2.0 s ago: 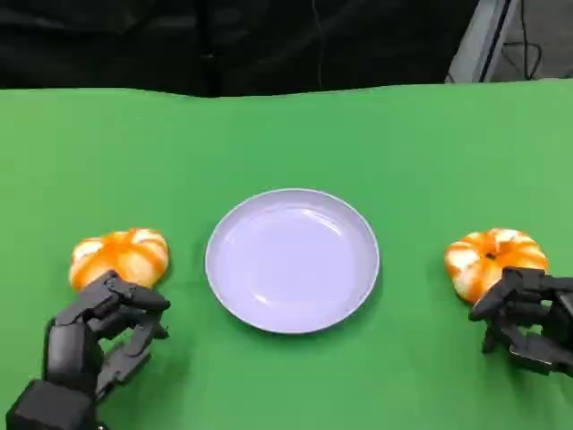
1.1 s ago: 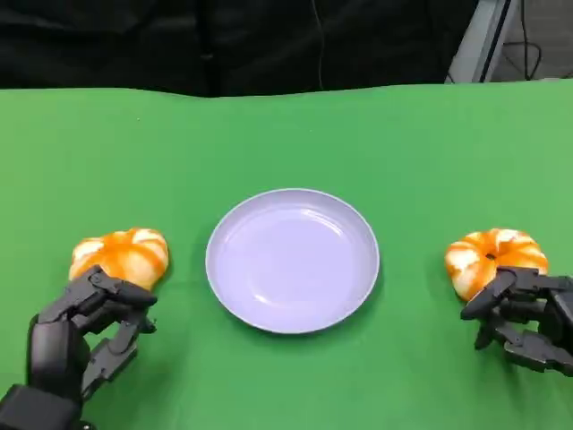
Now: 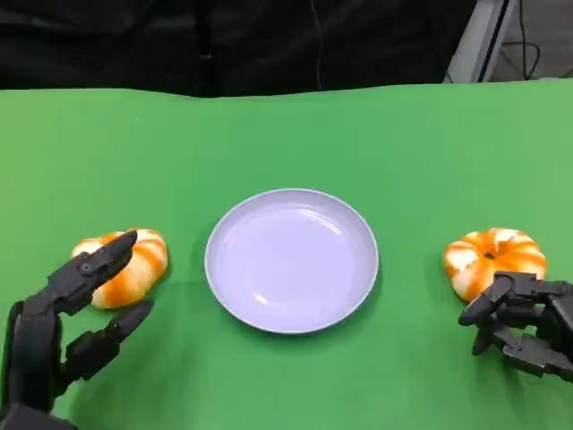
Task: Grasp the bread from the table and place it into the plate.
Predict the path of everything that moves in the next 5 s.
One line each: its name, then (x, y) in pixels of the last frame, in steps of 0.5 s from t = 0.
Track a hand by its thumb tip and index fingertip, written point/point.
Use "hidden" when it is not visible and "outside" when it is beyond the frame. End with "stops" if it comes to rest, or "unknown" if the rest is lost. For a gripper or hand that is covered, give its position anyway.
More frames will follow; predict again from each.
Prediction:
left robot hand: (151, 304)/(135, 234) (149, 315)/(137, 230) (146, 313)/(134, 224) (143, 317)/(131, 221) (147, 318)/(135, 218) (150, 316)/(139, 219) (150, 317)/(140, 222) (149, 319)/(138, 227) (144, 315)/(140, 229) (138, 309)/(142, 230) (133, 303)/(144, 231)

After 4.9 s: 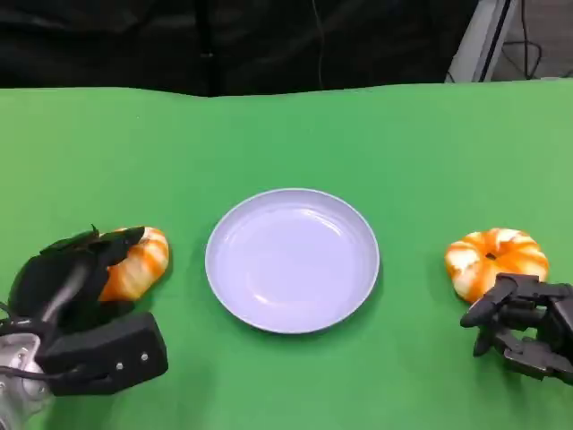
orange striped bread roll: (121, 265) (123, 263) (119, 261) (122, 258) (124, 255) (151, 236) (179, 219) (216, 211) (263, 213) (295, 226) (295, 237)
left robot hand: (133, 305)/(143, 230) (133, 299)/(148, 235) (128, 293)/(144, 243) (134, 293)/(146, 242) (141, 293)/(148, 242) (164, 277)/(175, 225) (190, 263)/(203, 211) (225, 258)/(240, 207) (269, 258)/(287, 209) (298, 269)/(319, 220) (298, 278)/(319, 230)

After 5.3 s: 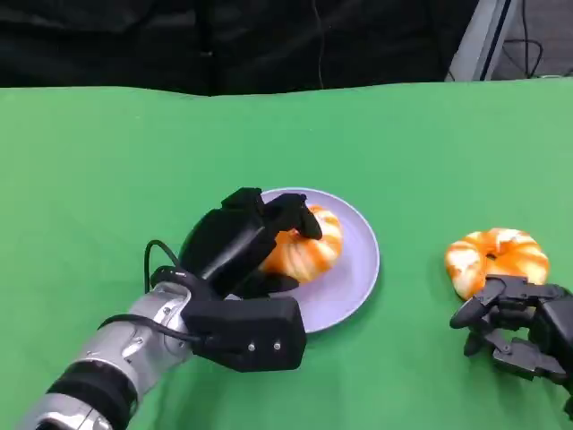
orange striped bread roll: (295, 244) (294, 249) (294, 257) stops
left robot hand: (297, 283)/(320, 236) (295, 287)/(320, 241) (294, 294)/(322, 241) (295, 299)/(320, 232) (298, 298)/(318, 214) (298, 303)/(312, 210) (280, 308)/(290, 211) (259, 312)/(263, 212) (234, 308)/(231, 212) (220, 310)/(215, 219) (199, 309)/(192, 224)

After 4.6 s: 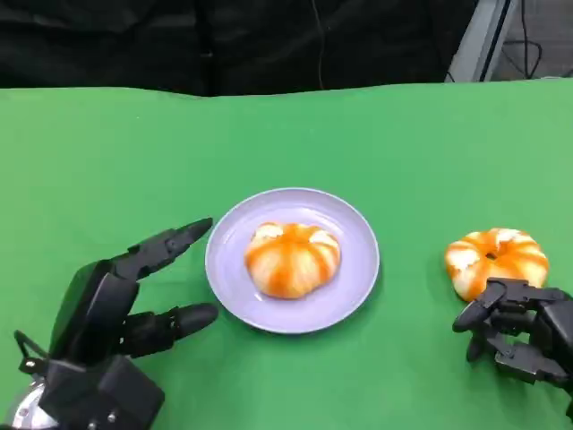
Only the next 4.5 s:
left robot hand: (217, 311)/(212, 220) (195, 308)/(187, 225) (174, 305)/(164, 229) (171, 307)/(161, 236) (168, 308)/(161, 243) (165, 305)/(167, 252) (162, 302)/(174, 263) (157, 304)/(178, 286) (148, 313)/(170, 303) (141, 320)/(164, 317)

